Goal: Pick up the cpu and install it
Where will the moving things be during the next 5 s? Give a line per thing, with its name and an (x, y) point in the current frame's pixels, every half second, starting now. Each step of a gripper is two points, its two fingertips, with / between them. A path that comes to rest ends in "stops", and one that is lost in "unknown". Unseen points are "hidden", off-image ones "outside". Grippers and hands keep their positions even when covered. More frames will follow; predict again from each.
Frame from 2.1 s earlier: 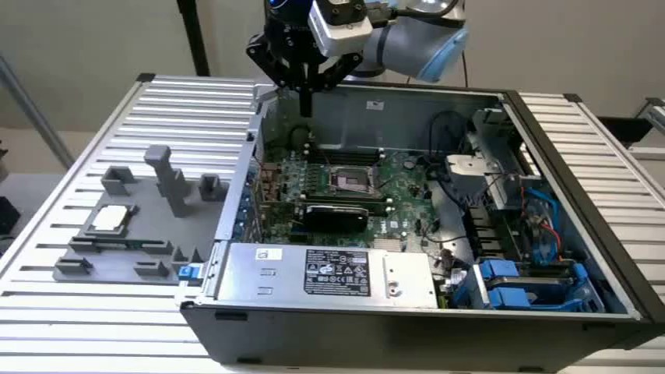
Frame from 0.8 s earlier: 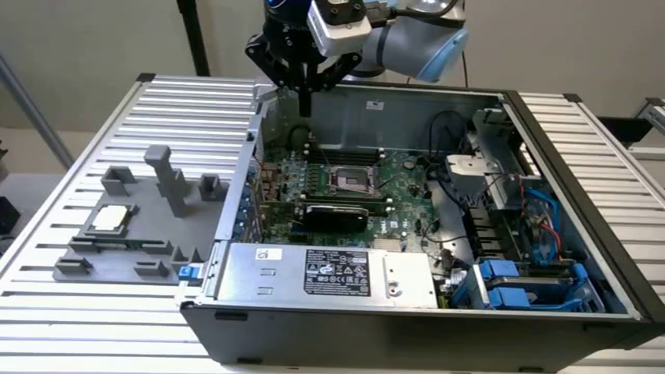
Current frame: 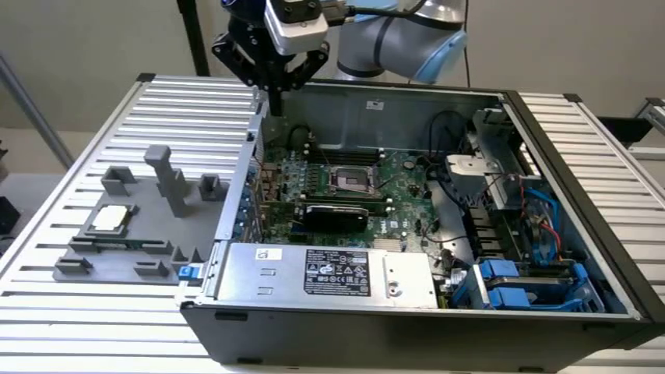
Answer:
gripper: (279, 114)/(279, 114) (261, 114)/(261, 114) (244, 114)/(243, 114) (226, 116)/(226, 116) (208, 117)/(208, 117) (191, 119)/(191, 119) (174, 121)/(173, 121) (157, 124)/(157, 124) (142, 128)/(141, 128) (126, 132)/(126, 132) (111, 136)/(111, 136)

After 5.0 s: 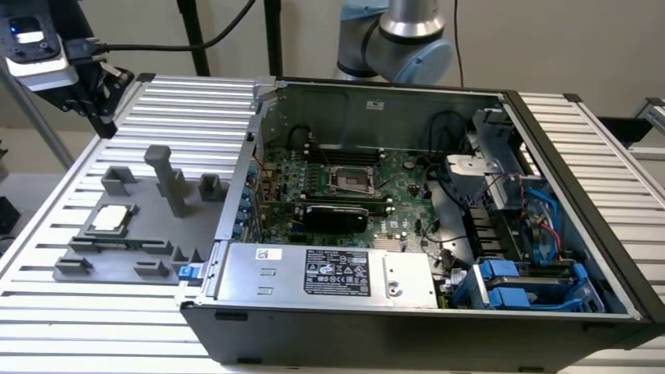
gripper: (111, 136)/(111, 136) (96, 140)/(96, 140) (82, 145)/(82, 145) (72, 149)/(71, 149) (71, 149)/(71, 149) (71, 149)/(71, 149) (73, 149)/(70, 148) (80, 149)/(63, 148) (86, 149)/(55, 147) (88, 152)/(53, 150) (90, 158)/(55, 156)

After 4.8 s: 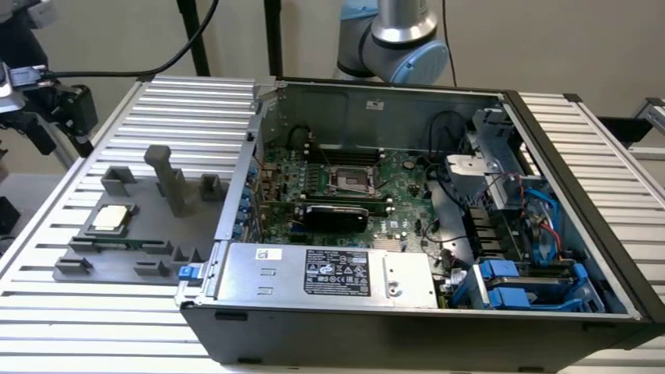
gripper: (89, 156)/(53, 154) (92, 161)/(57, 158) (95, 166)/(60, 164) (99, 171)/(65, 169) (105, 176)/(71, 175) (108, 181)/(73, 180) (112, 185)/(74, 183) (115, 189)/(77, 187) (117, 193)/(80, 191) (120, 197)/(83, 195) (122, 200)/(85, 199)

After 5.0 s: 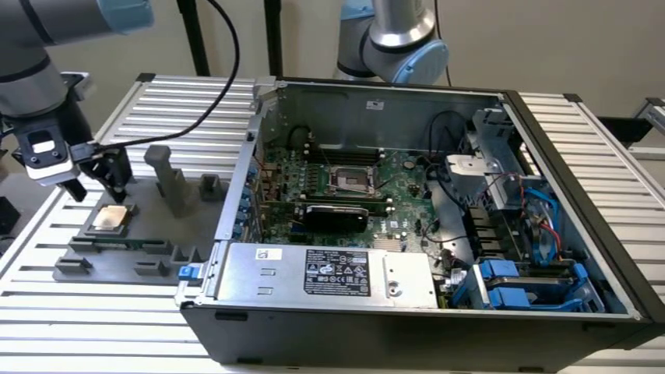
gripper: (122, 200)/(85, 199) (124, 205)/(88, 203) (126, 209)/(90, 208) (128, 213)/(92, 212) (128, 214)/(93, 213) stops

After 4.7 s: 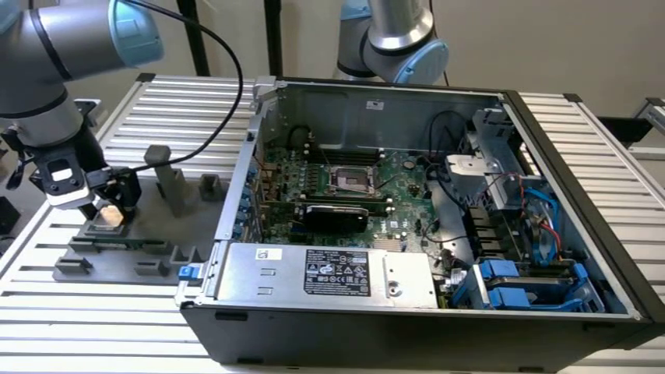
silver square CPU: (110, 218) (110, 218) (110, 218) (109, 217) (109, 217) (108, 216) (108, 215) (104, 211) (100, 205) (95, 199) (92, 194)
gripper: (131, 218)/(96, 217) (131, 218)/(96, 217) (131, 218)/(96, 217) (129, 219)/(99, 218) (128, 219)/(100, 218) (127, 218)/(100, 218) (126, 217)/(99, 216) (123, 212)/(95, 211) (119, 205)/(90, 204) (115, 200)/(86, 199) (112, 194)/(82, 193)

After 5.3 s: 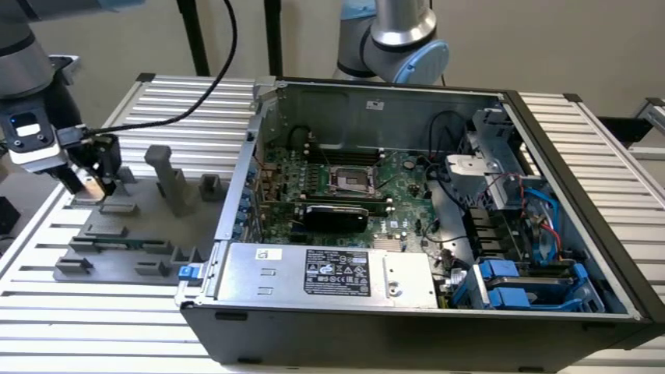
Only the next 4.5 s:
silver square CPU: (89, 190) (85, 184) (79, 176) (73, 165) (69, 153) (77, 140) (87, 126) (99, 111) (112, 99) (129, 92)
gripper: (111, 192)/(81, 191) (107, 186)/(76, 185) (101, 176)/(69, 175) (95, 164)/(62, 164) (94, 152)/(61, 151) (103, 139)/(68, 138) (114, 126)/(78, 125) (125, 111)/(88, 110) (139, 98)/(100, 97) (156, 92)/(116, 90)

